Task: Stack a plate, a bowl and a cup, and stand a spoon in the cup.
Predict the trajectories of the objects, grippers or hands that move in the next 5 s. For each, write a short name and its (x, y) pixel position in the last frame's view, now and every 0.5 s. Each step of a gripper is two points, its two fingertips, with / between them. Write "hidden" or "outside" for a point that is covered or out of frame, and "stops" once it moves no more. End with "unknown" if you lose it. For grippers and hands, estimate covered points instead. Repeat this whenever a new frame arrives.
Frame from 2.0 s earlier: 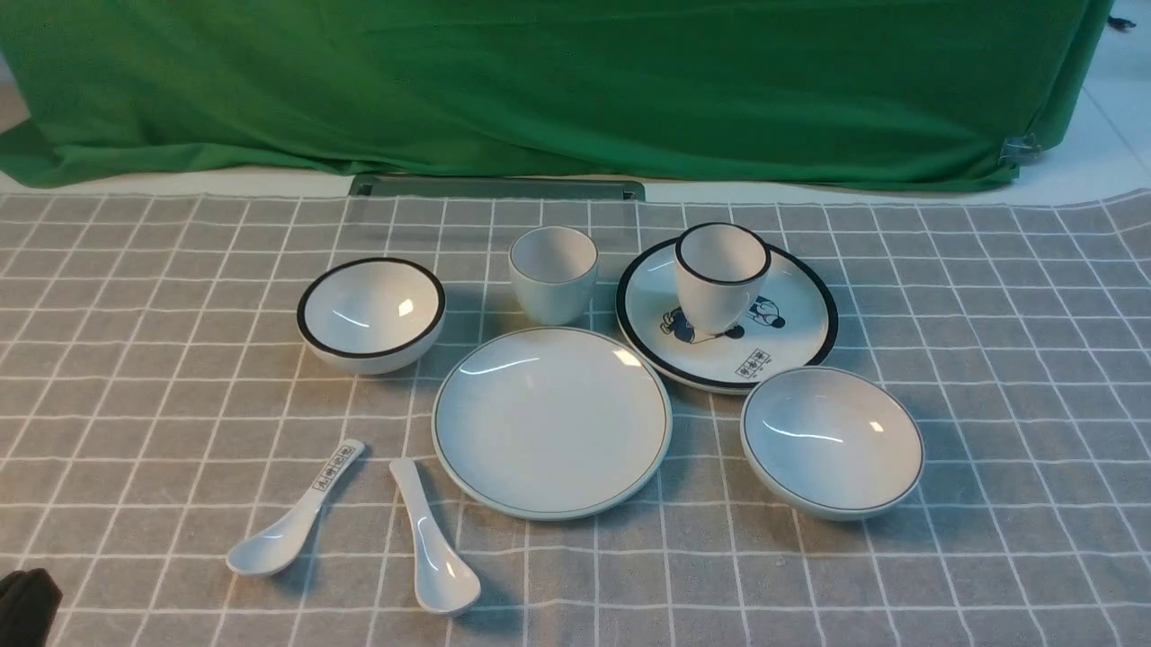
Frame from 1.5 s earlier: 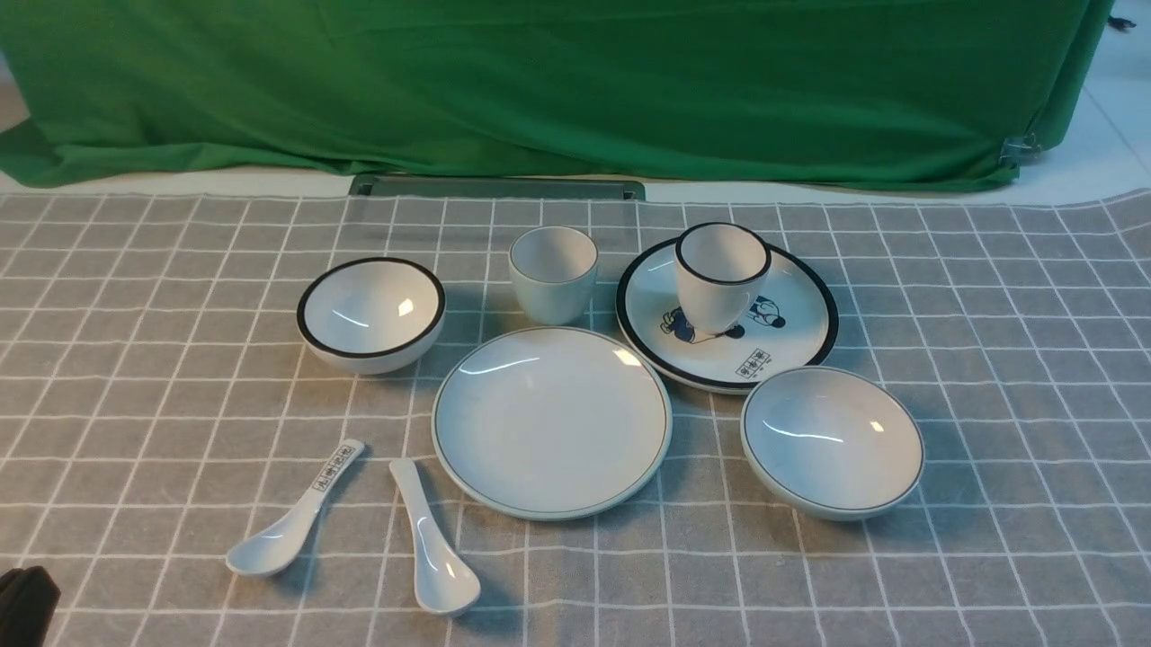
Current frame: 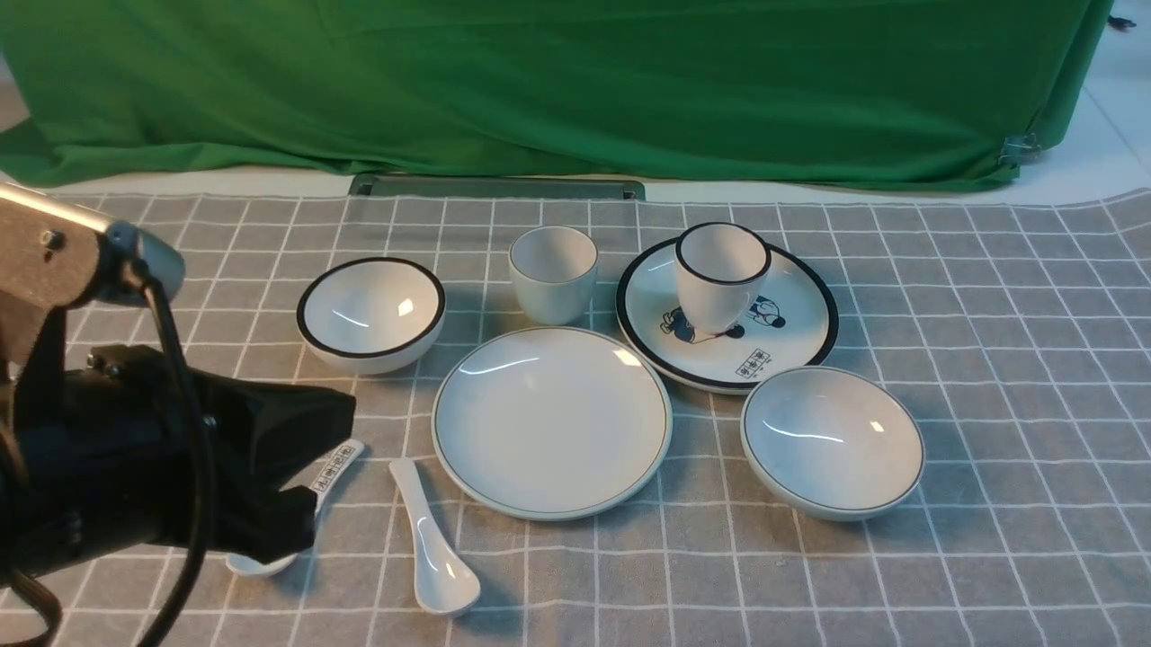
white bowl with thin rim: (833, 442) (833, 442) (833, 442) (832, 442) (813, 430) (709, 383) (580, 385) (572, 398) (567, 408) stops
robot's left gripper: (336, 412)/(338, 413) (332, 411)/(335, 412) (285, 414)/(288, 416) (243, 475)/(245, 477) (247, 496)/(249, 498) (221, 483)/(224, 485) (206, 460)/(209, 463) (206, 460)/(209, 462) (204, 458)/(207, 460) (201, 434)/(204, 436) (202, 434)/(205, 436)
robot's right gripper: outside outside (909, 431)/(938, 416) (732, 481)/(778, 438) (741, 480)/(756, 463) (576, 389)/(584, 379) (510, 426)/(516, 416) (474, 445)/(499, 411) (523, 267)/(552, 237) (513, 235)/(559, 202) (491, 272)/(533, 240)

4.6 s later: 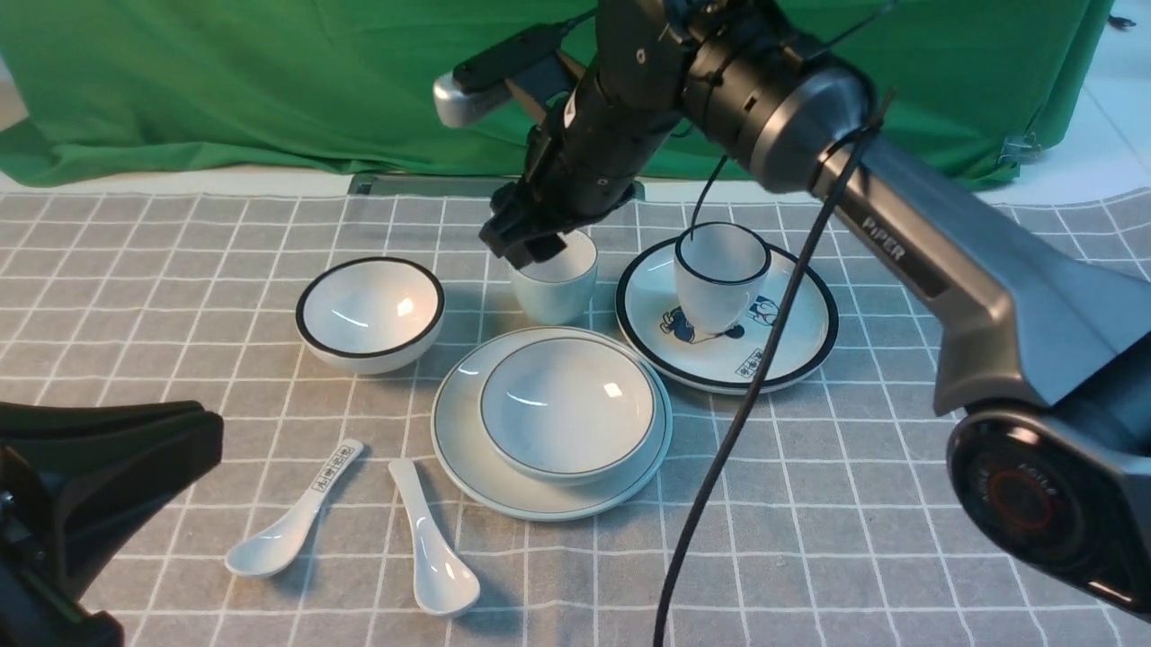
plain white cup: (554, 275) (554, 275) (561, 279) (587, 195) (582, 317) (572, 383) stops
robot's left gripper: (201, 434)/(205, 436) (202, 434)/(205, 436) (204, 450)/(207, 452) (203, 452)/(206, 454) (202, 455)/(205, 457) (202, 455)/(205, 457) (203, 455)/(205, 457) (203, 455)/(205, 457) (266, 495)/(269, 497) (421, 598)/(421, 598) (383, 525)/(422, 526)
robot's right gripper: (500, 231)/(545, 198) (490, 278)/(532, 245) (511, 277)/(519, 270) (517, 148)/(528, 139) (528, 354)/(537, 343) (507, 389)/(515, 378) (507, 388)/(515, 378) (496, 387)/(526, 359) (586, 234)/(594, 226) (902, 362)/(907, 357) (1032, 410)/(1039, 402)

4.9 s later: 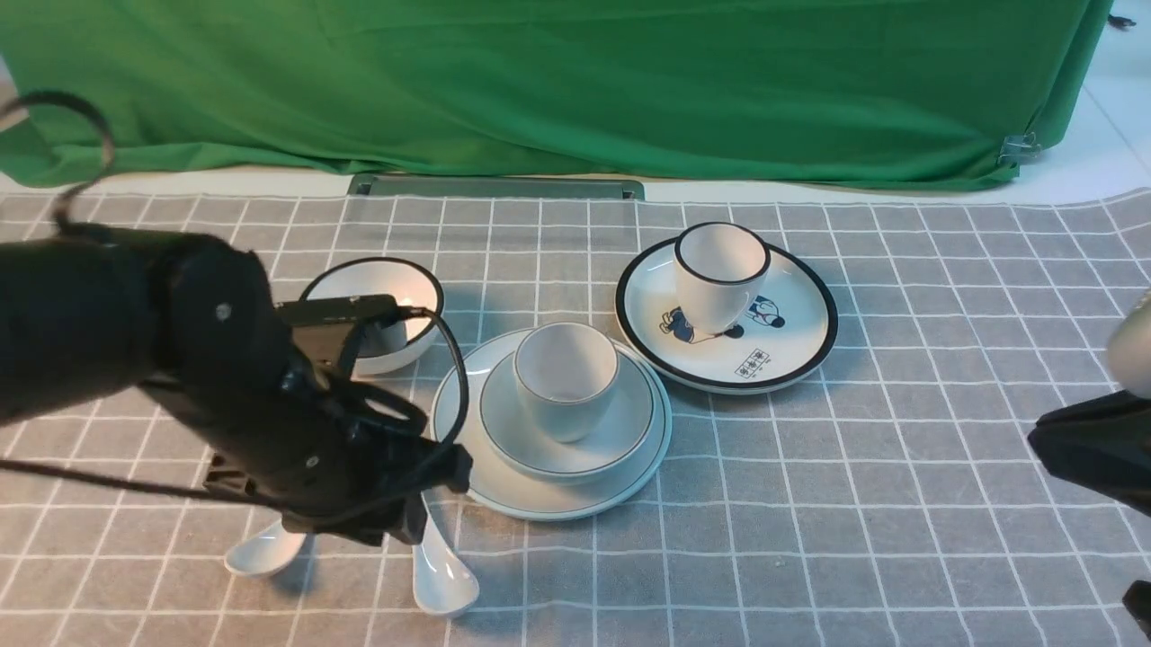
plain white spoon: (433, 541) (433, 541) (392, 556) (470, 403) (542, 289) (558, 276) (571, 272) (576, 303) (581, 334) stops
robot's left gripper: (389, 528)/(417, 528) (391, 513)/(448, 515) (393, 524)/(411, 527) (409, 444)/(414, 445) (584, 164)/(588, 165) (580, 214)/(584, 217) (585, 265)/(589, 267) (573, 269)/(608, 294) (466, 210)/(547, 256) (195, 338)/(215, 350) (174, 459)/(176, 460)
robot's right gripper: (1025, 414)/(1031, 406) (1031, 414)/(1040, 403) (1030, 414)/(1040, 402) (1031, 413)/(1043, 398) (1042, 428)/(1054, 413) (1038, 422)/(1051, 408) (1038, 422)/(1051, 408) (1038, 422)/(1051, 408) (1092, 394)/(1106, 380) outside outside

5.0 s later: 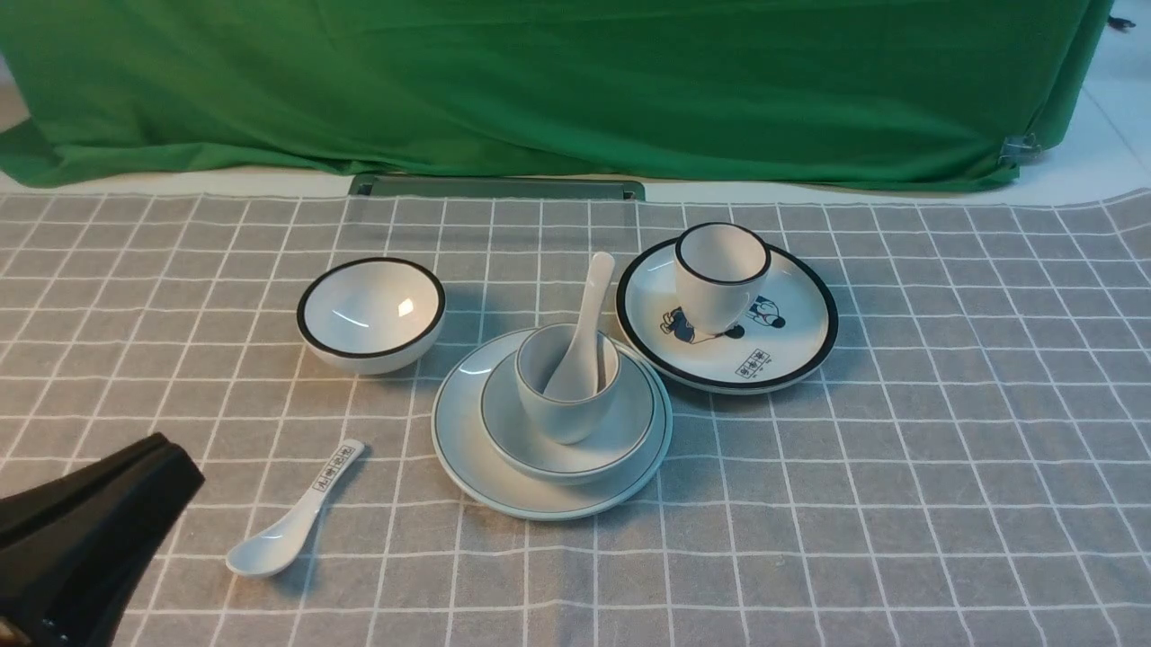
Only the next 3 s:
robot's left gripper: (174, 459)/(176, 460) (191, 483)/(193, 484) (191, 483)/(193, 484) (192, 484)/(194, 486) (193, 486)/(195, 488) (115, 481)/(118, 482) (19, 590)/(22, 590)

